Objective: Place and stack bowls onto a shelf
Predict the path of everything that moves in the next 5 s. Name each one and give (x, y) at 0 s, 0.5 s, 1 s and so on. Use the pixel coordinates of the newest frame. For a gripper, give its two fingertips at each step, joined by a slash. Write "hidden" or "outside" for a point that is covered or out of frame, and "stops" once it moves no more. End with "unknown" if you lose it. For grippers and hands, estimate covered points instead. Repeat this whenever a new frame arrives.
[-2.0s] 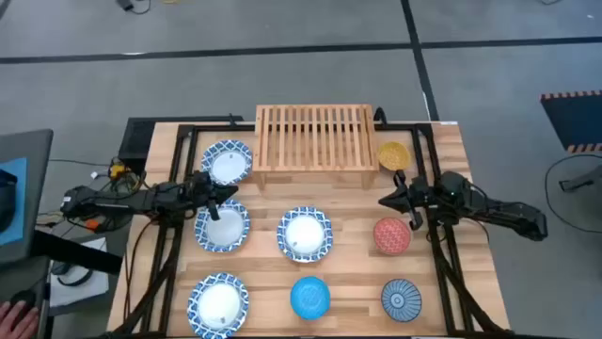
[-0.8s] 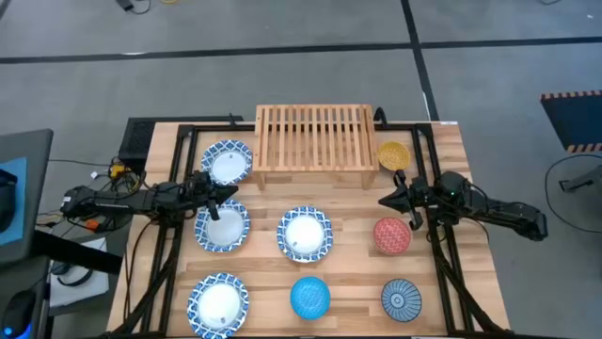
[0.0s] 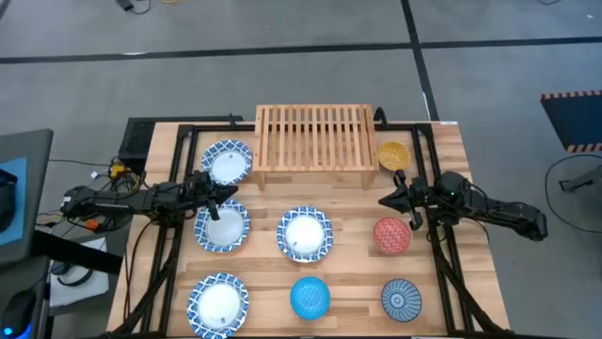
blue-rimmed white bowl: (227, 162) (227, 162) (227, 162) (227, 162) (227, 162) (227, 162) (227, 162) (225, 158) (221, 148) (230, 139) (260, 131)
robot's left gripper: (239, 189)/(239, 189) (235, 179)/(235, 179) (241, 178)/(241, 178) (232, 161)/(233, 161) (208, 141)/(218, 143) (207, 145)/(217, 148) (207, 147)/(217, 149) (211, 152)/(218, 153) (210, 155)/(210, 156) (205, 105)/(205, 105) (254, 111)/(254, 111)
robot's right gripper: (379, 202)/(378, 201) (379, 202)/(379, 201) (379, 194)/(378, 193) (393, 158)/(392, 158) (388, 142)/(387, 139) (371, 146)/(372, 142) (369, 150)/(371, 146) (368, 154)/(371, 150) (368, 151)/(371, 147) (369, 150)/(372, 146) (370, 144)/(374, 142)

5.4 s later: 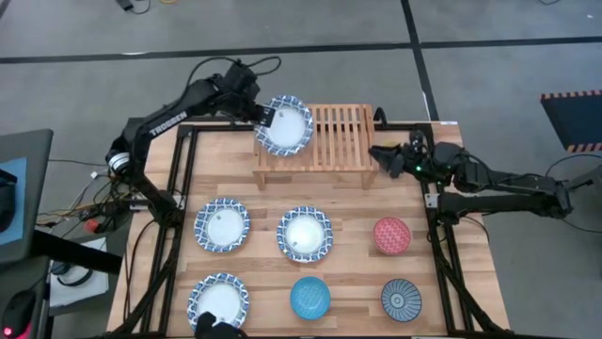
blue-rimmed white bowl: (222, 225) (222, 225) (222, 225) (222, 225) (220, 224) (224, 217) (221, 207) (220, 196) (239, 178) (256, 167) (280, 137)
robot's left gripper: (263, 117)/(265, 118) (245, 108)/(256, 113) (221, 151)/(231, 157) (213, 192)/(224, 197) (207, 204)/(216, 210) (214, 207)/(214, 207) (213, 192)/(213, 192) (208, 179)/(208, 179) (228, 161)/(228, 161) (242, 150)/(242, 150) (259, 115)/(259, 115)
robot's right gripper: (368, 150)/(371, 147) (368, 150)/(371, 147) (368, 151)/(371, 148) (369, 148)/(373, 145) (369, 148)/(372, 146) (370, 145)/(374, 143) (370, 145)/(374, 143) (376, 130)/(381, 127) (377, 127)/(381, 125) (374, 130)/(378, 127) (340, 129)/(344, 121)

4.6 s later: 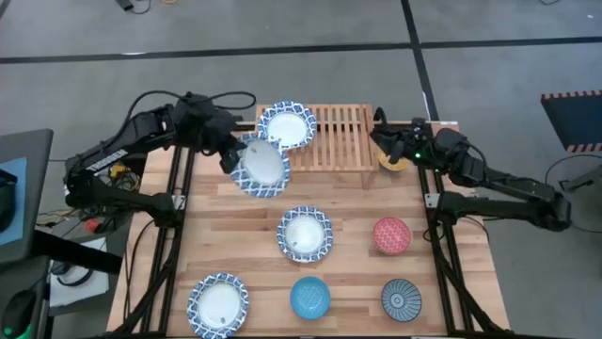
blue-rimmed white bowl: (259, 165) (285, 130) (285, 123) (292, 125) (293, 111) (287, 121) (288, 124) stops
robot's left gripper: (248, 145)/(248, 145) (263, 114)/(263, 114) (266, 109)/(266, 109) (268, 111)/(269, 112) (253, 119)/(261, 126) (237, 134)/(247, 141) (230, 132)/(240, 139) (228, 176)/(235, 184) (222, 252)/(223, 260) (220, 267)/(220, 274) (218, 271)/(218, 278)
robot's right gripper: (369, 134)/(371, 130) (332, 126)/(338, 118) (307, 125)/(314, 115) (309, 110)/(309, 110) (304, 111)/(305, 111) (302, 112)/(304, 112) (303, 103)/(311, 103) (307, 117)/(315, 112) (340, 115)/(347, 109) (345, 126)/(353, 120) (346, 127)/(354, 121)

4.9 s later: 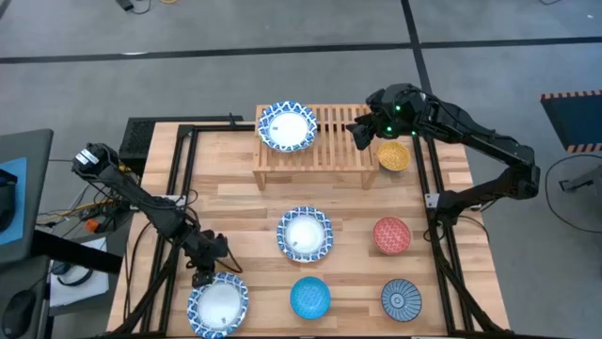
blue-rimmed white bowl: (217, 304) (220, 304) (231, 286) (257, 242) (276, 212) (282, 204) (288, 196) (288, 190) (289, 158) (292, 120) (285, 125)
robot's left gripper: (215, 269)/(215, 276) (220, 272)/(220, 278) (221, 276)/(221, 276) (236, 250)/(236, 250) (260, 190)/(260, 190) (269, 183)/(269, 183) (270, 183)/(270, 183) (273, 180)/(273, 180) (246, 154)/(252, 160) (232, 149)/(242, 158) (233, 150)/(243, 160)
robot's right gripper: (346, 127)/(354, 121) (346, 127)/(354, 121) (345, 127)/(354, 121) (330, 147)/(336, 141) (298, 188)/(301, 177) (301, 184)/(307, 172) (301, 182)/(307, 169) (304, 176)/(305, 173) (300, 134)/(301, 134) (313, 109)/(314, 109) (303, 109)/(311, 110)

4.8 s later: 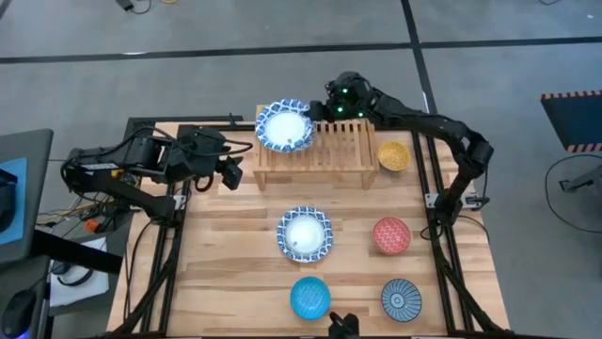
small yellow bowl: (393, 156) (393, 156) (393, 156) (393, 156) (393, 156) (393, 156) (393, 156) (395, 153) (396, 140) (390, 118) (361, 118)
robot's left gripper: (232, 148)/(243, 157) (232, 152)/(243, 161) (252, 171)/(261, 180) (254, 177)/(262, 185) (256, 177)/(264, 185) (255, 178)/(263, 185) (252, 180)/(260, 188) (251, 178)/(260, 186) (254, 172)/(262, 181) (293, 137)/(298, 144) (295, 143)/(300, 150)
robot's right gripper: (303, 113)/(309, 113) (318, 103)/(327, 102) (363, 124)/(374, 120) (390, 145)/(402, 146) (399, 157)/(409, 157) (401, 161)/(411, 161) (403, 163)/(411, 163) (405, 161)/(407, 161) (413, 144)/(414, 145) (404, 119)/(406, 120) (371, 121)/(373, 121)

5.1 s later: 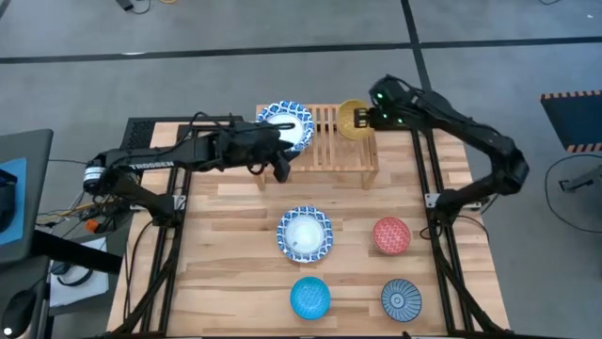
red patterned bowl: (391, 235) (391, 235) (391, 235) (391, 235) (391, 235) (381, 230) (367, 217) (349, 198) (337, 188) (333, 183) (334, 154)
robot's left gripper: (294, 145)/(299, 152) (290, 155)/(295, 162) (286, 162)/(291, 169) (284, 165)/(288, 173) (291, 164)/(294, 173) (288, 164)/(292, 172) (307, 178)/(310, 186) (328, 175)/(332, 184) (327, 170)/(330, 180) (326, 165)/(327, 165) (328, 139)/(328, 139)
robot's right gripper: (366, 119)/(368, 119) (359, 127)/(361, 126) (359, 120)/(372, 118) (378, 179)/(389, 172) (395, 223)/(406, 215) (396, 228)/(404, 222) (381, 211)/(382, 210) (365, 188)/(365, 187) (351, 173)/(352, 172) (347, 170)/(348, 169) (356, 156)/(367, 150)

